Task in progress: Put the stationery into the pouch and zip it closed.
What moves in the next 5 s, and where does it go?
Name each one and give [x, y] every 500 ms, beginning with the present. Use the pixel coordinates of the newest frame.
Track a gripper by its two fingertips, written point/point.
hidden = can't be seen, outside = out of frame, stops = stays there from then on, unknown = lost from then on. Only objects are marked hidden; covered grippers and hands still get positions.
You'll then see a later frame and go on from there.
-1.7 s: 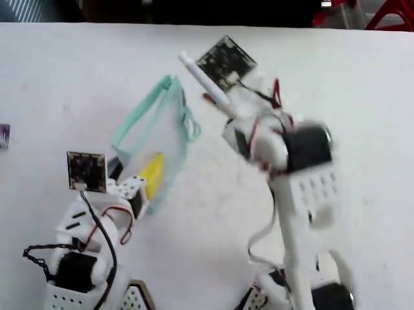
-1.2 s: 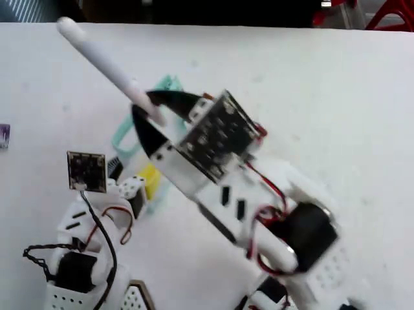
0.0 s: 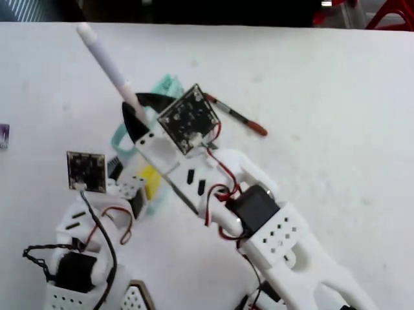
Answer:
teal mesh zipper pouch: [156, 139] [156, 139] [156, 139] [156, 139] [153, 139] [151, 138] [155, 138] [166, 138] stops
white and lavender pen: [113, 74] [116, 84] [142, 116] hidden hidden hidden hidden hidden hidden hidden hidden
red and black marker: [235, 114] [235, 114] [235, 114] [235, 114] [235, 114] [235, 114] [235, 114] [235, 114] [238, 114] [244, 114] [251, 113]
left gripper: [136, 145]/[162, 153] [136, 145]/[162, 153] [136, 145]/[162, 153] [136, 145]/[162, 153] [135, 145]/[158, 152] [133, 145]/[155, 152] [139, 147]/[159, 154] [152, 150]/[171, 160] stops
right gripper: [124, 102]/[136, 94] [128, 114]/[140, 106] [140, 122]/[162, 101] [140, 122]/[162, 101] [180, 115]/[196, 97] [220, 108]/[230, 92] [226, 118]/[242, 102] [225, 121]/[241, 106] [230, 120]/[243, 109] [239, 118]/[248, 112] [246, 116]/[255, 114]

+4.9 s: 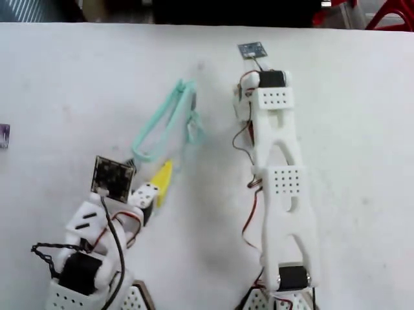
red and black marker: [249, 114] [257, 107] [249, 87] [253, 78] [238, 95] [224, 114] [179, 88] [134, 77] [124, 73] [135, 84] [151, 107]
right gripper: [245, 117]/[253, 114] [253, 112]/[261, 110] [246, 94]/[256, 92] [252, 94]/[262, 91] [235, 108]/[246, 104] [219, 122]/[231, 117] [175, 98]/[186, 91] [134, 89]/[145, 80] [125, 84]/[135, 75] [134, 94]/[143, 86] [144, 111]/[156, 102]

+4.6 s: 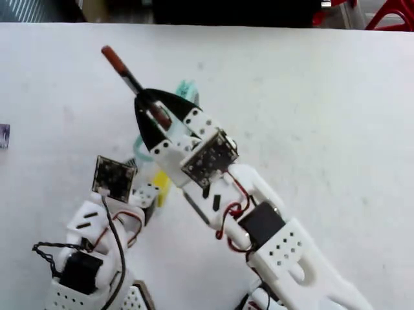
teal mesh zipper pouch: [167, 138] [163, 139] [161, 139] [160, 140] [156, 140] [150, 139] [152, 139] [157, 141] [165, 145] stops
red and black marker: [137, 87] [154, 111] [153, 115] hidden hidden hidden hidden hidden [157, 154] stops
left gripper: [152, 150]/[171, 160] [144, 149]/[163, 157] [143, 148]/[162, 156] [143, 148]/[162, 156] [139, 147]/[159, 155] [133, 145]/[152, 152] [131, 145]/[148, 149] [138, 150]/[153, 156] [148, 158]/[161, 165] stops
right gripper: [136, 97]/[146, 89] [147, 115]/[158, 106] [146, 118]/[156, 109] [146, 113]/[158, 103] [145, 113]/[160, 101] [151, 115]/[170, 99] [196, 86]/[216, 73] [194, 107]/[217, 90] [193, 123]/[223, 101] [184, 121]/[211, 92] [184, 116]/[199, 95]

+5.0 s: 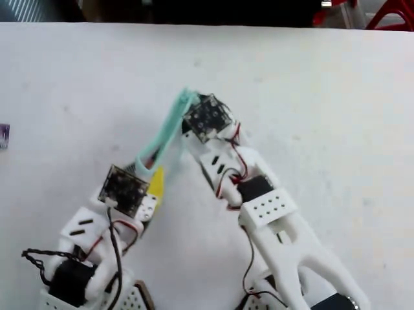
right gripper: [184, 116]/[199, 95] [191, 98]/[203, 83] [186, 107]/[197, 95] [174, 133]/[183, 122] [182, 133]/[196, 118] [195, 127]/[216, 107] [188, 121]/[219, 95] [185, 125]/[219, 98] [188, 122]/[207, 104] [182, 125]/[191, 114] [173, 140]/[182, 129]

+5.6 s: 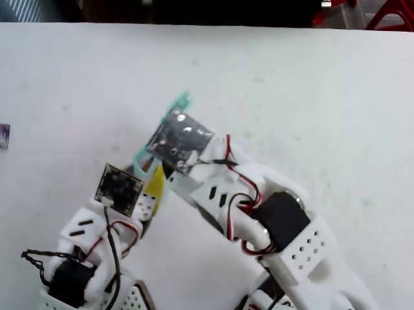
teal mesh zipper pouch: [162, 145] [164, 149] [166, 151] [165, 152] [165, 154] [163, 153] [159, 151] [156, 149] stops
left gripper: [148, 158]/[161, 165] [148, 158]/[162, 166] [149, 160]/[164, 168] [148, 161]/[164, 171] [147, 163]/[165, 174] [144, 162]/[162, 172] [141, 160]/[158, 167] [139, 159]/[154, 164] stops
right gripper: [162, 157]/[170, 147] [154, 184]/[161, 175] [147, 206]/[152, 196] [161, 195]/[167, 185] [175, 184]/[181, 173] [175, 185]/[181, 175] [166, 195]/[172, 184] [162, 203]/[169, 190] [177, 205]/[188, 175] [193, 207]/[206, 161] [221, 193]/[248, 144]

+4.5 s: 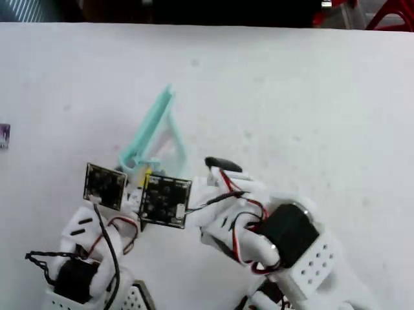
right gripper: [193, 207]/[206, 161] [221, 193]/[248, 144] [221, 187]/[254, 136] [179, 192]/[207, 140] [151, 197]/[171, 149] [143, 185]/[160, 154] [153, 176]/[163, 161] [158, 180]/[167, 168] [162, 185]/[171, 174] [151, 176]/[159, 165] [141, 182]/[149, 171]

